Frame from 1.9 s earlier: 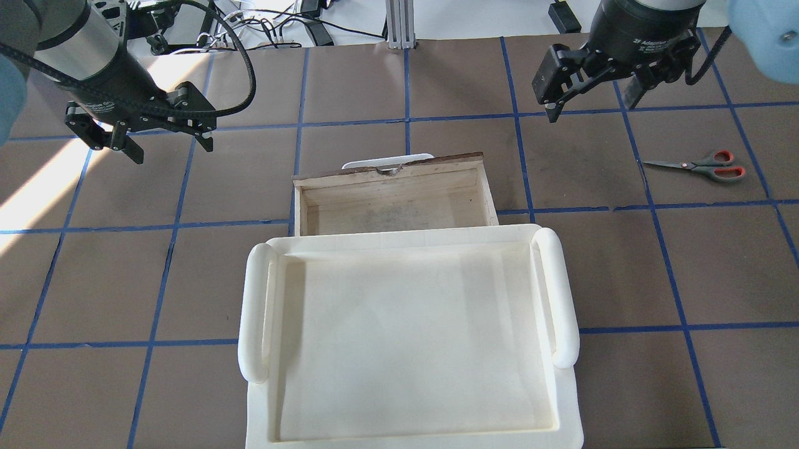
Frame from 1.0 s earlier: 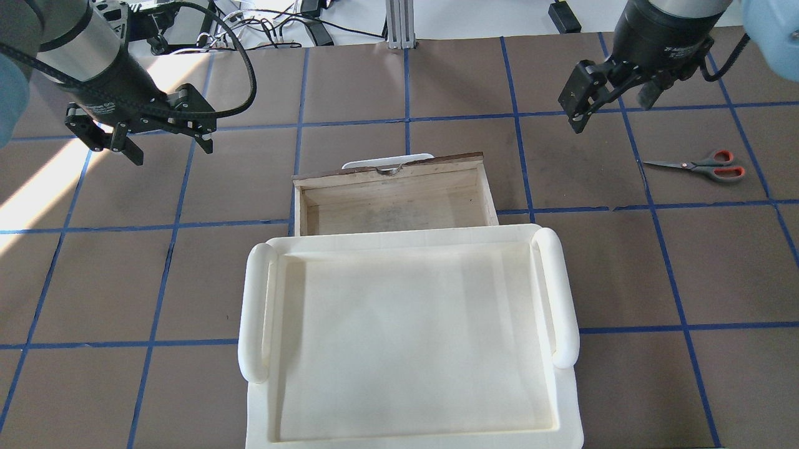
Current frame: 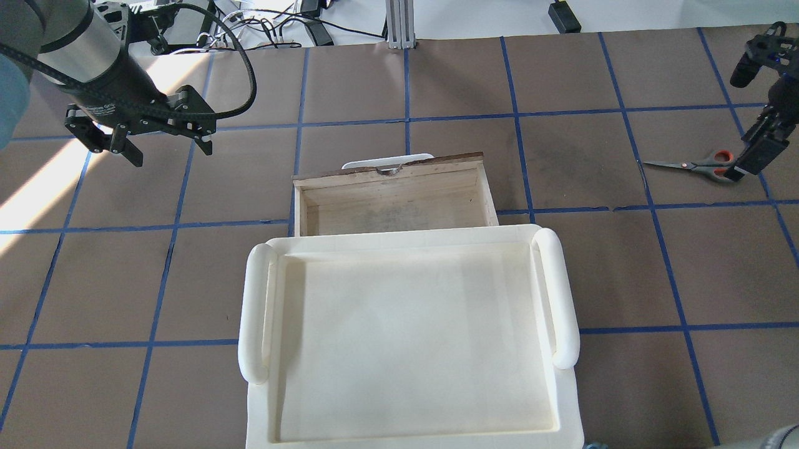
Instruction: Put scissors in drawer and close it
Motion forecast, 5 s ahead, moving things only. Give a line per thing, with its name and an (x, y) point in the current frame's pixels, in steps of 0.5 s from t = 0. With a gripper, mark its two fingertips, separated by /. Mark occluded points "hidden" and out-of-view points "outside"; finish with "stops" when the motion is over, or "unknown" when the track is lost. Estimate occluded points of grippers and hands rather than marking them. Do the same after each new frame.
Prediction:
scissors with red and grey handles: (702, 166) (702, 166) (702, 166) (702, 166) (702, 166) (707, 157) (716, 143) (706, 115) (621, 108) (510, 123) (431, 148)
robot's right gripper: (744, 170)/(765, 136) (746, 167)/(747, 127) (733, 167)/(729, 128) (723, 174)/(716, 138) (717, 178)/(709, 147) (715, 169)/(712, 155) (722, 157)/(719, 145) (718, 116)/(717, 102) (629, 110)/(630, 95) (502, 123)/(503, 107) (429, 160)/(428, 144)

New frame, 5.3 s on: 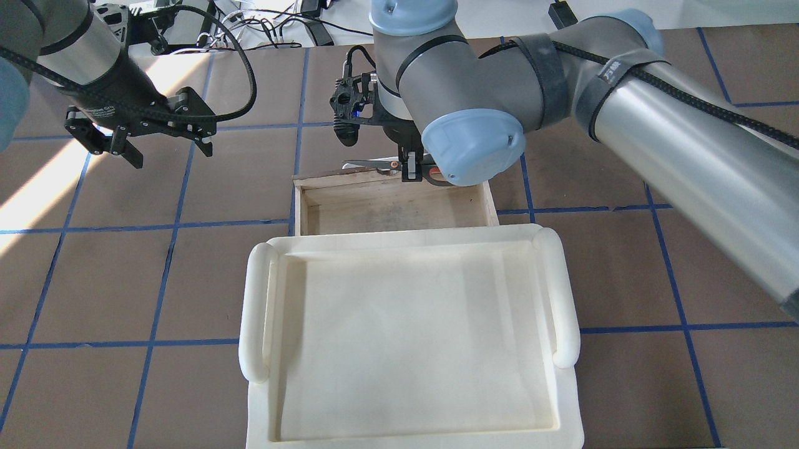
scissors with red and grey handles: (408, 168) (400, 189) (393, 205) (393, 211) (392, 215) (391, 215) (396, 211) stops
robot's left gripper: (145, 165)/(210, 153) (144, 165)/(210, 153) (144, 165)/(210, 153) (144, 166)/(210, 153) (145, 167)/(210, 155) (145, 167)/(211, 154) (146, 166)/(211, 153) (144, 165)/(210, 152) (146, 163)/(210, 150) (160, 141)/(219, 127) (211, 115)/(264, 98)
robot's right gripper: (419, 176)/(418, 159) (410, 195)/(411, 179) (403, 214)/(404, 199) (403, 220)/(404, 205) (403, 223)/(404, 208) (400, 225)/(400, 210) (399, 224)/(400, 179) (416, 183)/(422, 136) (482, 150)/(497, 103) (530, 138)/(560, 92) (548, 136)/(597, 96)

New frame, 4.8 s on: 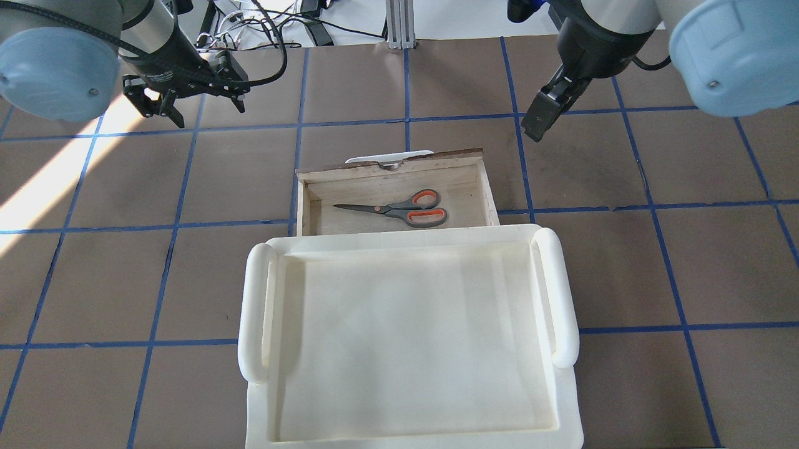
scissors with red and grey handles: (398, 210) (398, 210) (398, 210) (398, 210) (398, 210) (397, 212) (401, 212) (402, 212) (399, 221) (397, 231) (397, 239)
wooden drawer with white handle: (395, 200) (395, 200) (395, 200) (395, 200) (395, 200) (395, 203) (397, 205) (397, 206) (396, 214) (395, 224) (395, 234)
robot's left gripper: (185, 127)/(241, 111) (244, 115)/(293, 96) (300, 130)/(342, 109) (339, 151)/(380, 135) (355, 167)/(396, 156) (359, 175)/(402, 164) (358, 173)/(402, 162) (358, 172)/(401, 160) (358, 182)/(403, 171) (356, 191)/(402, 180) (353, 206)/(401, 197)
robot's right gripper: (538, 134)/(578, 91) (550, 133)/(614, 105) (550, 121)/(623, 112) (550, 118)/(624, 111) (551, 121)/(625, 113) stops

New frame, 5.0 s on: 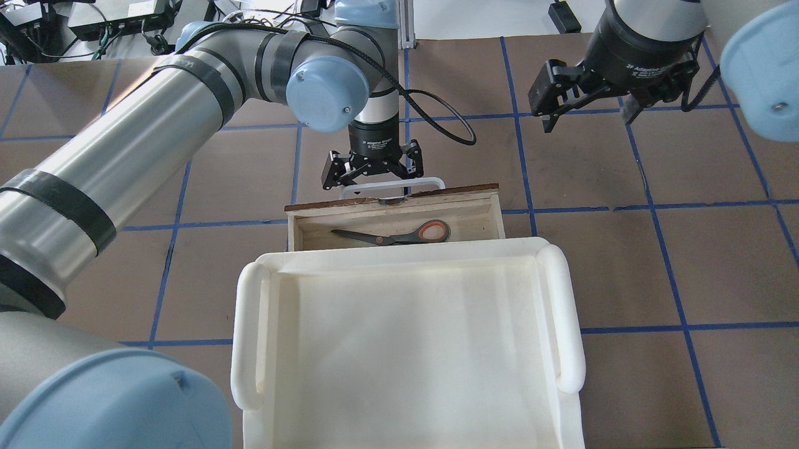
wooden drawer with white handle: (395, 234) (395, 234) (396, 233) (397, 233) (397, 239) (398, 247) (399, 260) (401, 267) hidden hidden hidden
robot's left gripper: (353, 207)/(401, 197) (353, 197)/(401, 187) (356, 185)/(403, 174) (355, 188)/(402, 178) (354, 197)/(402, 188) (353, 203)/(402, 194) (356, 214)/(406, 207) (356, 226)/(406, 222) (358, 235)/(409, 232) (357, 241)/(409, 239) (360, 223)/(410, 218)

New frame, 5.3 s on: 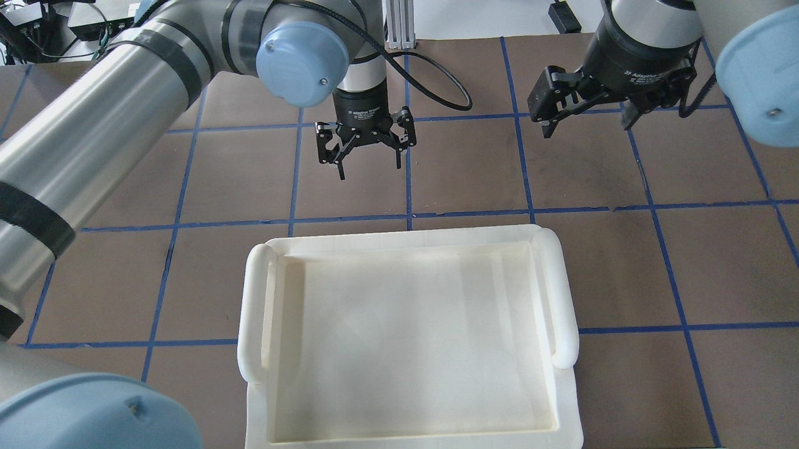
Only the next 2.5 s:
robot's left gripper: (343, 176)/(393, 164) (273, 98)/(324, 80) (185, 76)/(243, 65) (139, 106)/(206, 100) (133, 128)/(202, 121) (131, 132)/(201, 125)

